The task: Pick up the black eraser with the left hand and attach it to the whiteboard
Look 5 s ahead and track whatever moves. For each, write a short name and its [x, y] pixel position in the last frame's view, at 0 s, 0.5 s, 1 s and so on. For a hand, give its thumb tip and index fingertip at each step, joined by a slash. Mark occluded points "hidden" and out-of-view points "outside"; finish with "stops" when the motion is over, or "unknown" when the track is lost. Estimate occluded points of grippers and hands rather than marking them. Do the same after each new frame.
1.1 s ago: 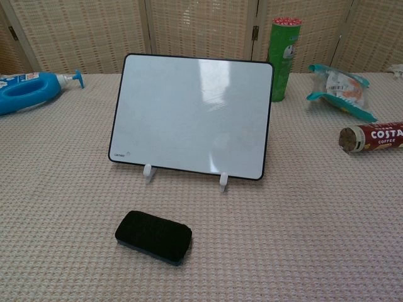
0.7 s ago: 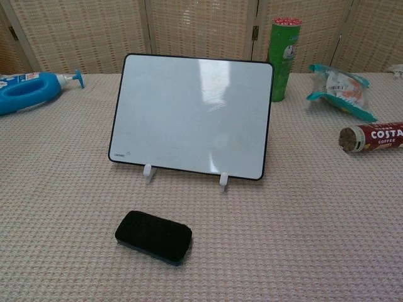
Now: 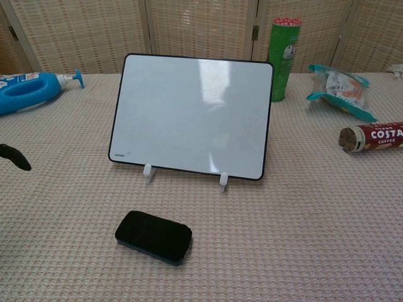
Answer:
black eraser: [154, 237] [154, 237] [154, 237] [154, 237] [154, 237] [153, 233] [150, 175] [166, 119] [181, 109] [186, 115] [189, 119]
left hand: [0, 223]/[29, 169] [47, 240]/[95, 190] [99, 250]/[142, 204] [121, 256]/[162, 214] [135, 250]/[169, 215] [135, 244]/[161, 216] [133, 187]/[157, 157] [154, 133]/[167, 102] [170, 123]/[181, 94] [176, 128]/[186, 100] [179, 133]/[194, 95]

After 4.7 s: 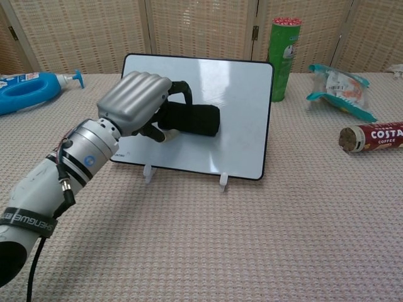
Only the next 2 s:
left hand: [178, 131]/[190, 105] [179, 135]/[197, 89] [166, 139]/[188, 77] [145, 143]/[167, 74] outside

